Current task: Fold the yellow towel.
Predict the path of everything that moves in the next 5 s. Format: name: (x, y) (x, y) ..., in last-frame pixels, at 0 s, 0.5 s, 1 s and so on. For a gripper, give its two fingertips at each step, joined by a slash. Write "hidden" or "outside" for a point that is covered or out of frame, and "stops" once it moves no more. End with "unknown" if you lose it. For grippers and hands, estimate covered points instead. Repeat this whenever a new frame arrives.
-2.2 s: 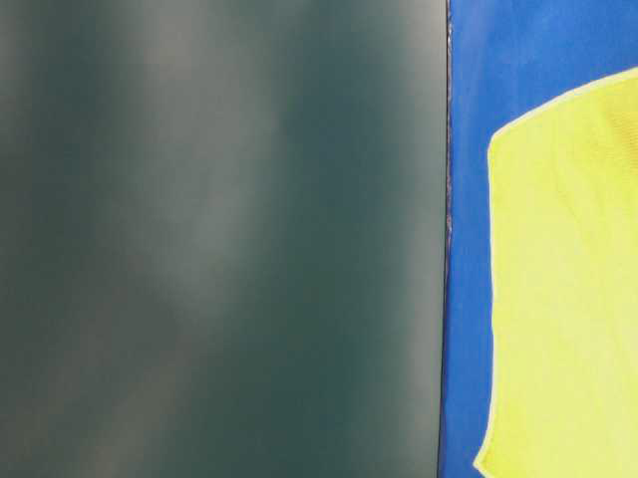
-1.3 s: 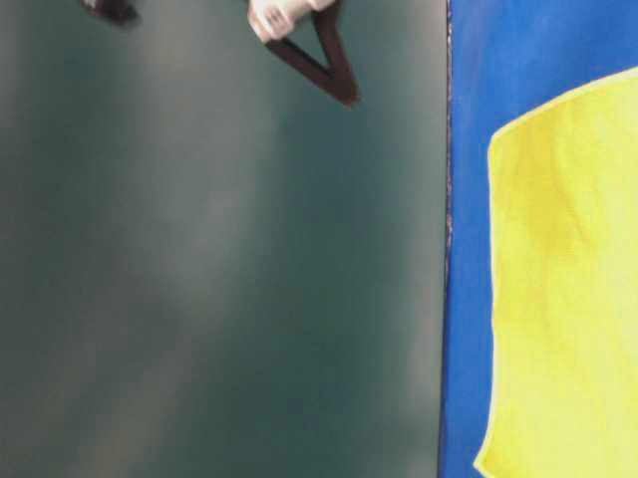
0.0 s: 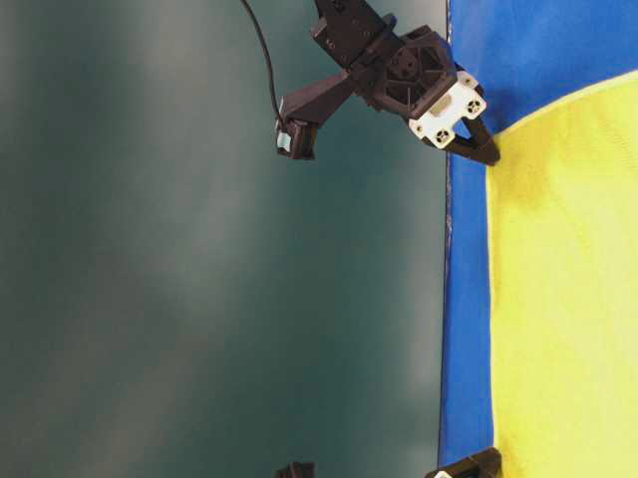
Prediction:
yellow towel: (570, 294) (548, 297) (550, 297) (590, 289) (595, 288) (597, 286) (597, 285) (598, 285) (598, 285) (593, 284) (560, 279)
right gripper: (494, 163)/(497, 159) (439, 164)/(443, 160) (448, 163)/(452, 159) (540, 113)/(544, 107) (563, 104)/(569, 97) (535, 100)/(555, 89) (494, 119)/(512, 108) (530, 137)/(537, 129) (564, 137)/(571, 131) (551, 134)/(557, 128) (467, 129)/(473, 123)
left gripper: (493, 449)/(499, 455) (416, 446)/(423, 452) (452, 464)/(459, 470) outside outside outside outside outside outside outside outside

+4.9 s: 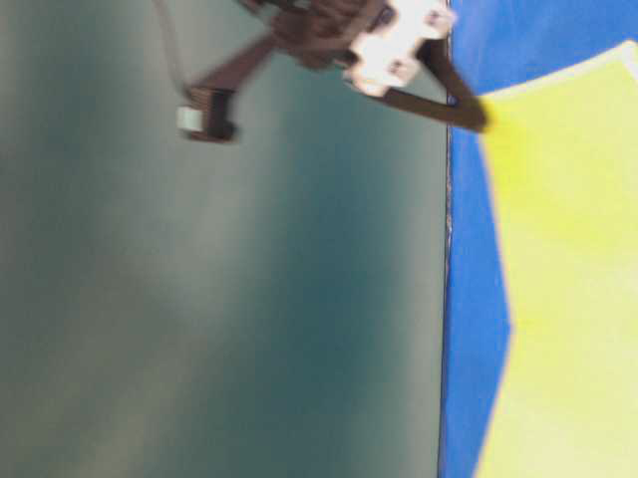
yellow towel: (568, 279) (518, 283) (487, 257) (483, 191) (503, 70) (538, 45) (553, 82) (553, 164) (559, 180) (565, 195) (566, 197)
right gripper: (480, 129)/(485, 123) (399, 127)/(405, 121) (337, 151)/(343, 145) (302, 212)/(307, 207) (311, 135)/(316, 130) (334, 125)/(339, 120) (366, 160)/(371, 155) (405, 226)/(409, 221) (376, 194)/(381, 189) (347, 162)/(353, 157) (283, 97)/(290, 93)
left gripper: outside outside outside (383, 161)/(400, 171) (367, 1)/(388, 1) (456, 0)/(478, 0) (537, 72)/(558, 76) (612, 195)/(630, 208) (546, 275)/(578, 309) (479, 355)/(525, 409) (302, 420)/(319, 476)

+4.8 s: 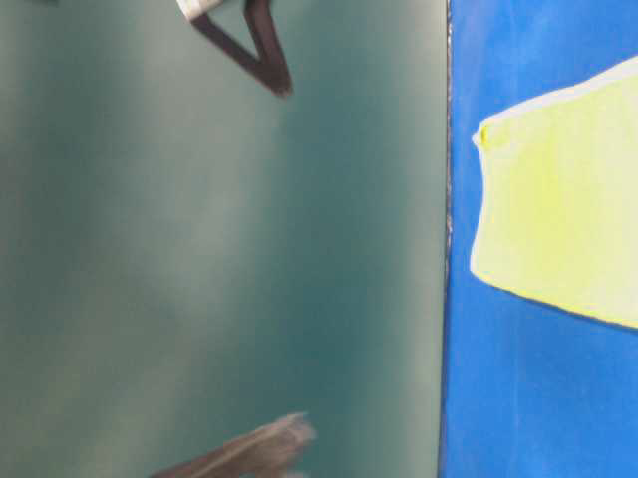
yellow towel: (566, 197) (566, 197) (566, 197) (566, 197) (566, 197) (566, 197) (564, 198) (549, 204) (527, 206) (513, 202) (551, 198)
right gripper: (283, 97)/(290, 93) outside outside (363, 87)/(370, 81) (452, 135)/(459, 126) (485, 147)/(490, 141) (487, 148)/(491, 143) (453, 154)/(458, 149) (406, 154)/(411, 149) (392, 134)/(396, 129) (476, 112)/(482, 105)
left gripper: (302, 420)/(319, 476) outside outside (330, 354)/(343, 361) (418, 289)/(428, 295) (469, 260)/(477, 266) (485, 252)/(492, 258) (454, 257)/(461, 262) (406, 259)/(413, 264) (386, 260)/(395, 265) (485, 264)/(495, 271)

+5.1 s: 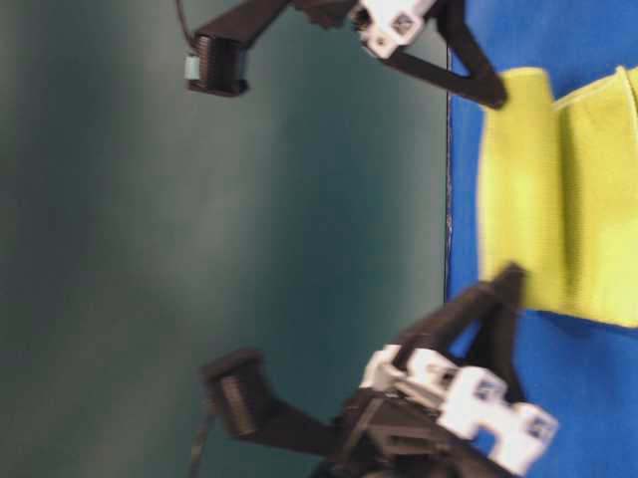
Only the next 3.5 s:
yellow towel: (562, 197) (575, 201) stops
right gripper: (498, 108)/(504, 101) (561, 116)/(569, 108) (500, 102)/(513, 91) (451, 91)/(468, 79) outside outside outside outside
left gripper: (511, 265)/(522, 272) (592, 277)/(605, 287) (530, 298)/(557, 310) (449, 340)/(484, 359) (326, 438)/(349, 474) outside outside outside

